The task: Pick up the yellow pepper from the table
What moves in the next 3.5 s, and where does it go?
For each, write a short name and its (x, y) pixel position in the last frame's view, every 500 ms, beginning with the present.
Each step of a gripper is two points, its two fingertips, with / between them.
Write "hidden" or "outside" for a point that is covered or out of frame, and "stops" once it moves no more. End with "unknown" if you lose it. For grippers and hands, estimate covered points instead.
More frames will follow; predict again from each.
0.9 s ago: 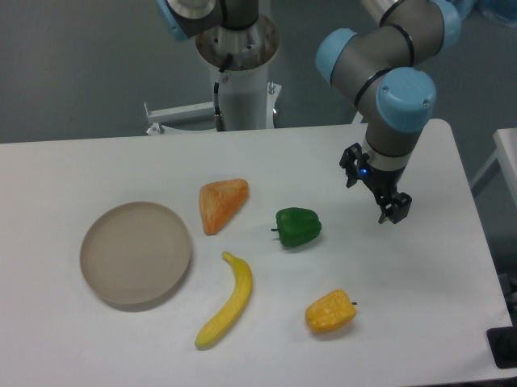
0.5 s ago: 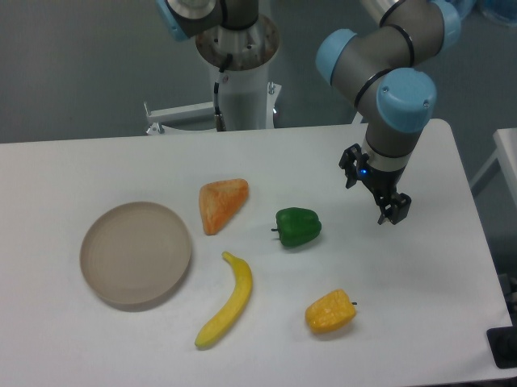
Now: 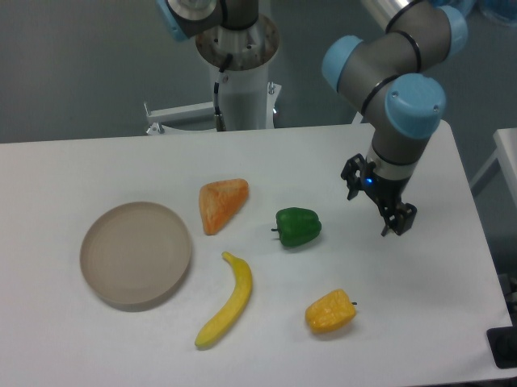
yellow pepper: (330, 312) (330, 312) (330, 312) (330, 312) (329, 313) (329, 306) (342, 246) (356, 206)
gripper: (383, 229)/(352, 197) (385, 286)/(350, 253) (369, 313)/(338, 279) (355, 318)/(326, 283) (346, 325)/(318, 290) (339, 314)/(330, 302) (351, 248)/(340, 238) (366, 205)/(355, 194)

